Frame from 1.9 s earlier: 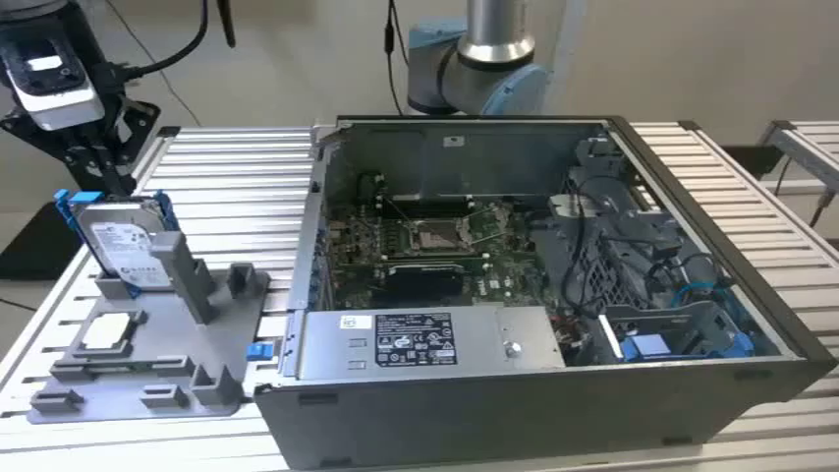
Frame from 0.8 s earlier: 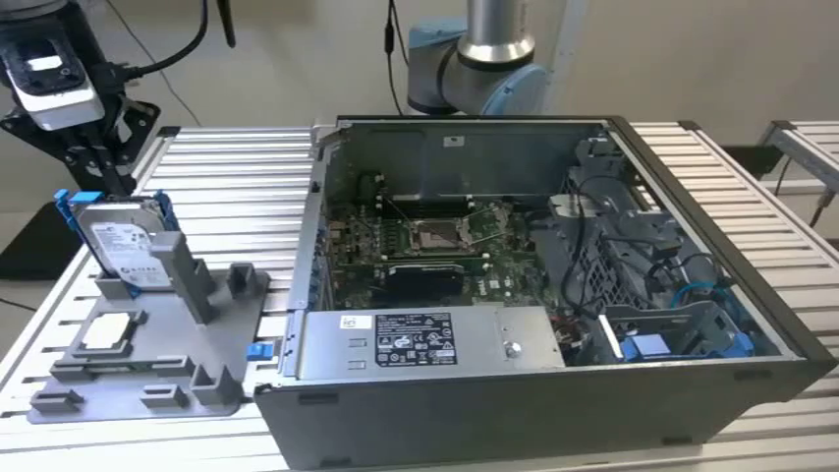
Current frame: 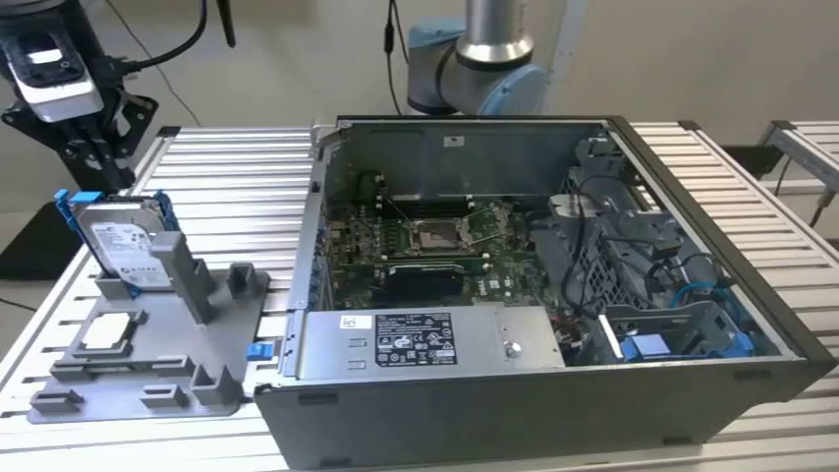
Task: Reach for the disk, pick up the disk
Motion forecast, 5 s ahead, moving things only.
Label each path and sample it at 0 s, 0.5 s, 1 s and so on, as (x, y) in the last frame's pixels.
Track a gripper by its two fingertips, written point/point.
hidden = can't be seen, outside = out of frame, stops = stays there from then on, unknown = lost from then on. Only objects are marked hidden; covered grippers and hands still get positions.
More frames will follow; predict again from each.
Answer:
gripper: (141, 197)/(141, 197) (120, 196)/(120, 196) (103, 193)/(103, 193) (91, 193)/(91, 193) stops

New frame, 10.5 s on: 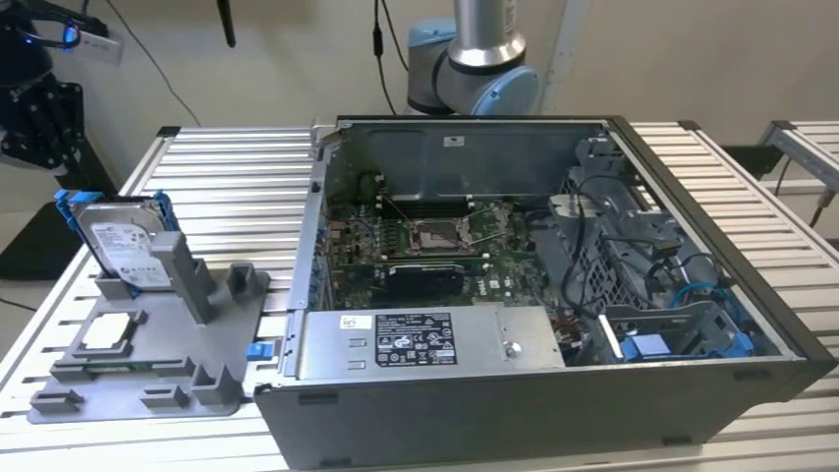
gripper: (89, 201)/(89, 201) (89, 201)/(89, 201) (96, 166)/(69, 220) (96, 166)/(69, 220) (97, 167)/(70, 222) (102, 176)/(76, 231) (105, 182)/(81, 237) (108, 188)/(85, 243) (112, 194)/(89, 249) (115, 200)/(94, 255) (118, 205)/(98, 260)

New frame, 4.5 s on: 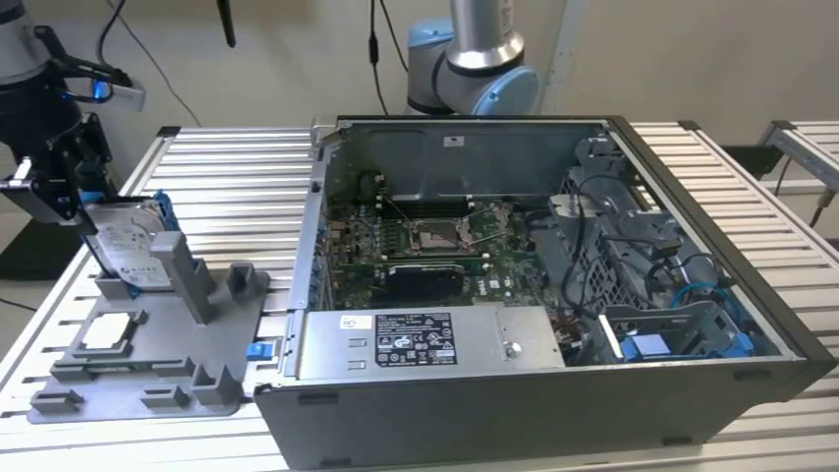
gripper: (115, 200)/(94, 255) (118, 205)/(98, 260) (122, 208)/(103, 262) (125, 211)/(107, 265) (126, 211)/(109, 266) (127, 213)/(110, 268) (124, 246)/(124, 246) stops

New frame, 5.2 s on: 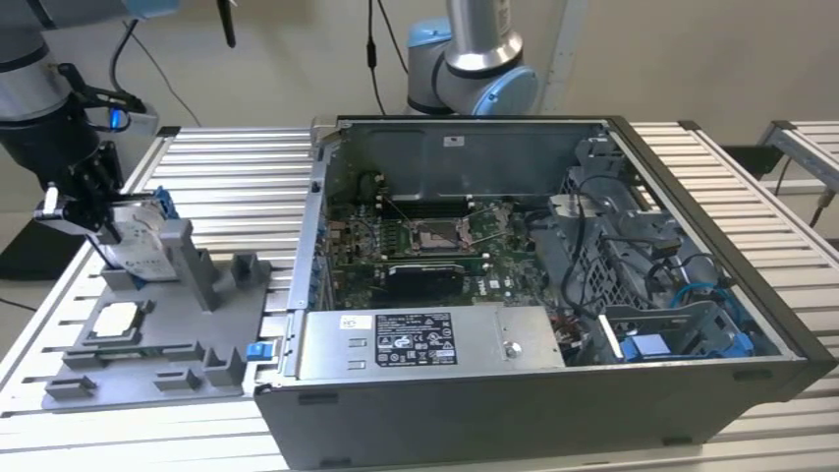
hard disk in blue caddy: (136, 239) (136, 239) (136, 239) (136, 239) (134, 235) (131, 231) (128, 228) (126, 224) (122, 217) (118, 210) (113, 200)
gripper: (124, 247)/(124, 247) (124, 247)/(124, 247) (124, 247)/(124, 247) (123, 247)/(123, 247) (123, 246)/(123, 246) (121, 243)/(121, 243) (118, 238)/(118, 238) (114, 231)/(114, 231) (109, 224)/(109, 224) (104, 216)/(104, 216) (99, 207)/(99, 207)

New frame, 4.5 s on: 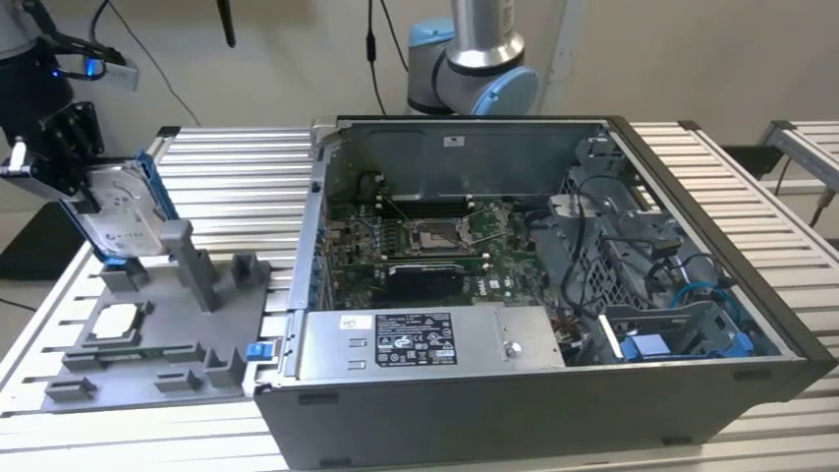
hard disk in blue caddy: (118, 210) (113, 200) (108, 191) (103, 183) (96, 168) (88, 156) (81, 142) (73, 129) (62, 111) (52, 94) (44, 81)
gripper: (104, 216)/(104, 216) (99, 207)/(99, 207) (93, 198)/(93, 198) (87, 188)/(87, 188) (79, 176)/(79, 176) (71, 162)/(71, 162) (63, 148)/(63, 148) (53, 133)/(53, 133) (42, 116)/(42, 116) (32, 99)/(32, 99) (22, 84)/(22, 84)

